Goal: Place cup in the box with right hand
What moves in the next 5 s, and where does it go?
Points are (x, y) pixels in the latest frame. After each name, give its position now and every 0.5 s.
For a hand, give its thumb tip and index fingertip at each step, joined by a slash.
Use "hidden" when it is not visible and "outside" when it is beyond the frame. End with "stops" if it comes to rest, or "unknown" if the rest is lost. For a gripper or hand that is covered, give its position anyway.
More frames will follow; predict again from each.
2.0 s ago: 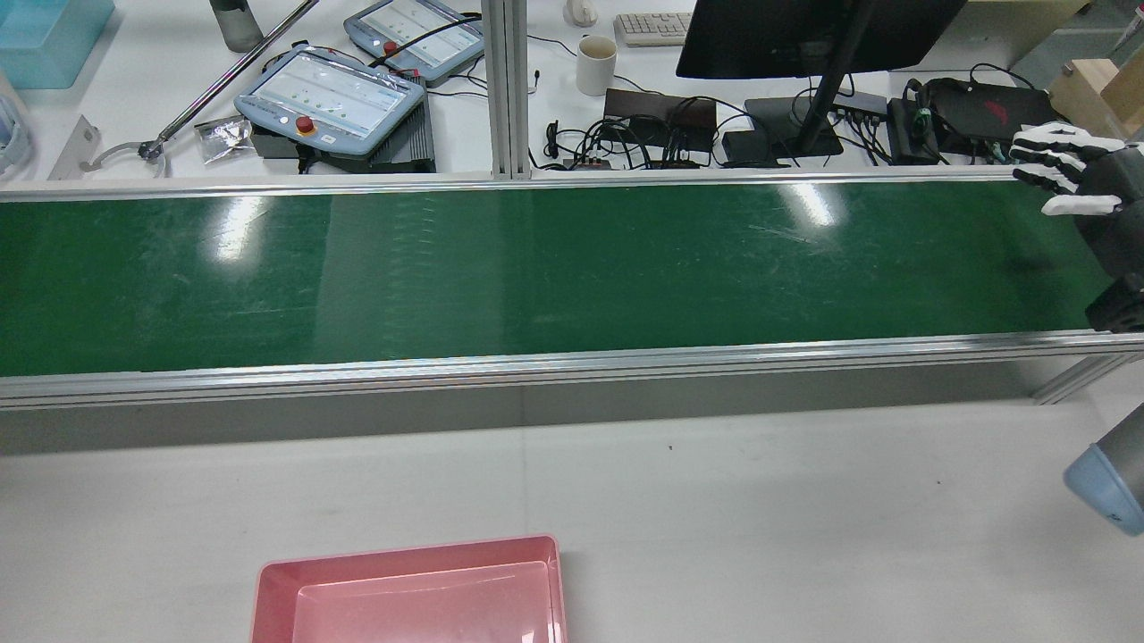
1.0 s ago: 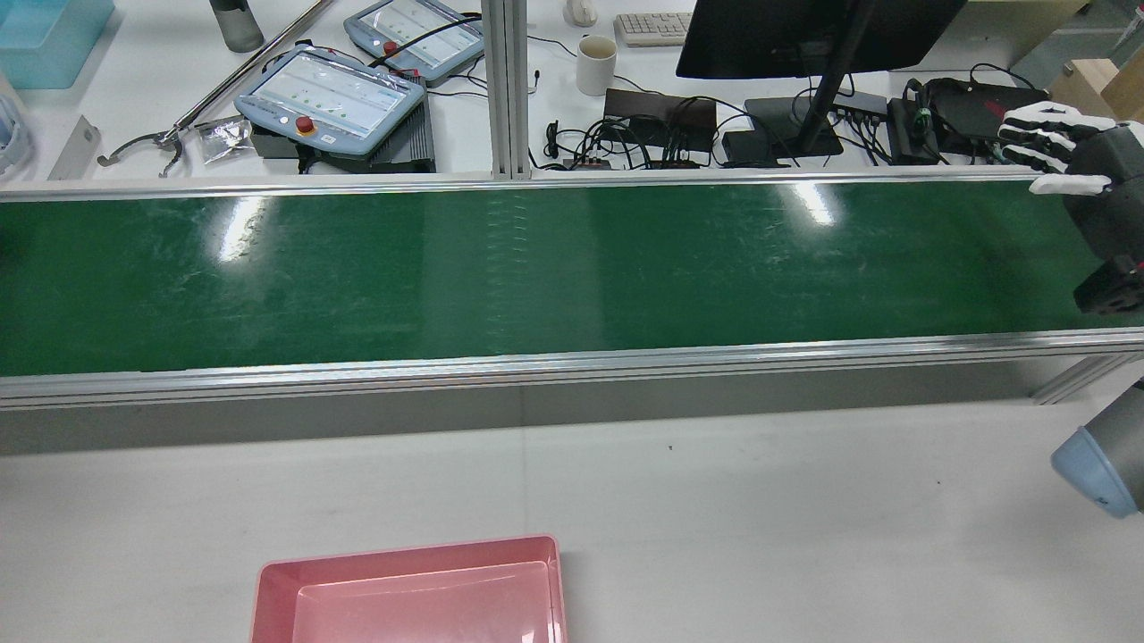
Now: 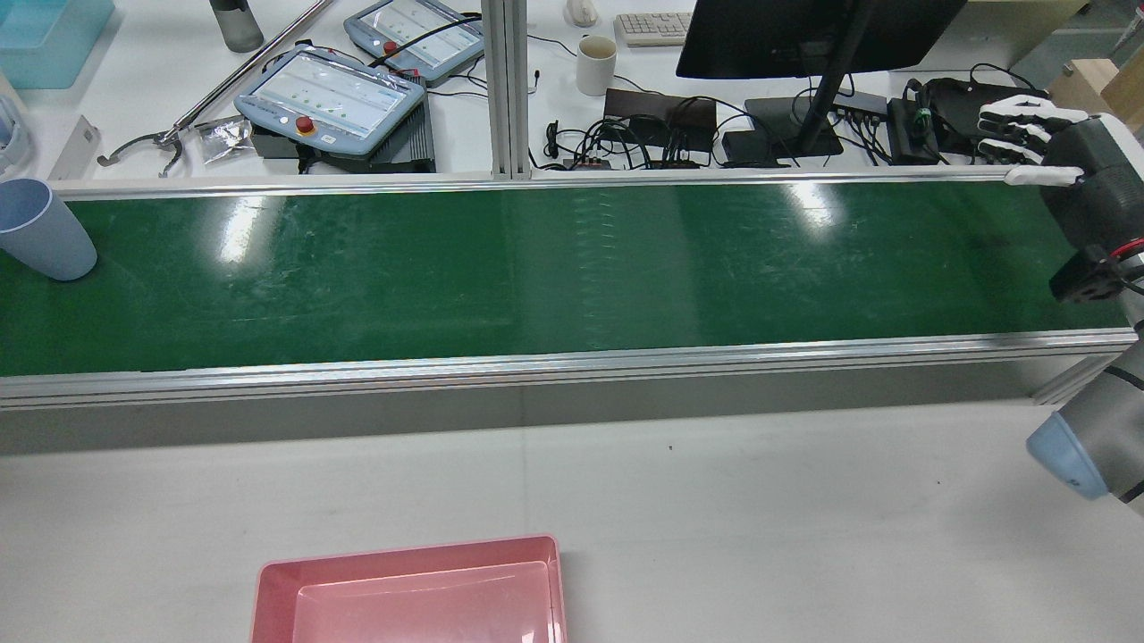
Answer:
blue plastic cup: (39, 229) (91, 226) (145, 224) (200, 222) (254, 220) (309, 218) (361, 218) (410, 216) (464, 216) (515, 214) (567, 212)
right robot hand: (1006, 179)/(981, 109) (1002, 186)/(976, 105) (997, 192)/(969, 117) (991, 199)/(963, 134) (985, 203)/(957, 142) (983, 204)/(956, 140) (981, 206)/(956, 141) (976, 209)/(958, 136) (974, 211)/(953, 139) stops

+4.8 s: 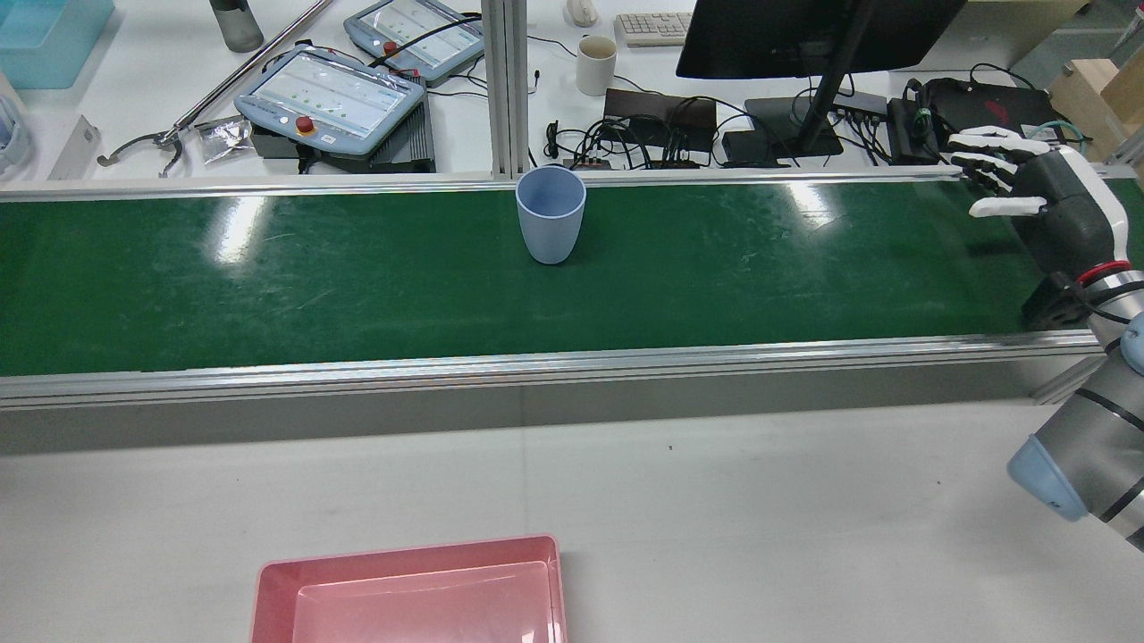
blue plastic cup: (551, 213) (601, 211) (651, 210) (702, 209) (750, 208) (798, 207) (843, 207) (891, 206) (930, 203) (952, 202) (962, 191)
right robot hand: (971, 211)/(949, 139) (967, 211)/(946, 140) (963, 212)/(942, 141) (960, 213)/(938, 141) (958, 214)/(938, 143) (957, 216)/(938, 144) (955, 215)/(937, 143) (957, 216)/(937, 144) (955, 215)/(935, 145) (953, 225)/(938, 150) (958, 235)/(954, 144)

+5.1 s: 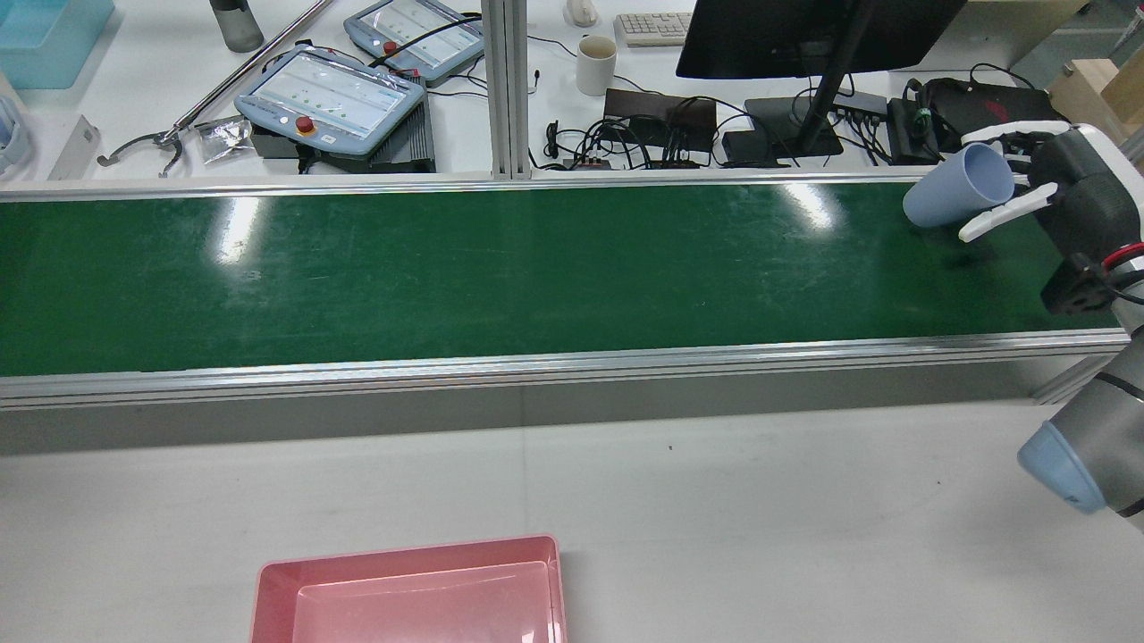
blue plastic cup: (960, 186) (990, 139) (934, 125) (759, 266) (587, 406) (531, 482) (476, 558) (456, 570) (463, 623) hidden hidden
right robot hand: (962, 236)/(962, 139) (983, 200)/(988, 91) (931, 198)/(927, 70) (754, 338)/(733, 211) (582, 475)/(544, 350) (538, 551)/(492, 427) (495, 626)/(440, 504) (459, 641)/(410, 501) (458, 635)/(410, 497) (561, 516)/(494, 396) (789, 266)/(739, 166)

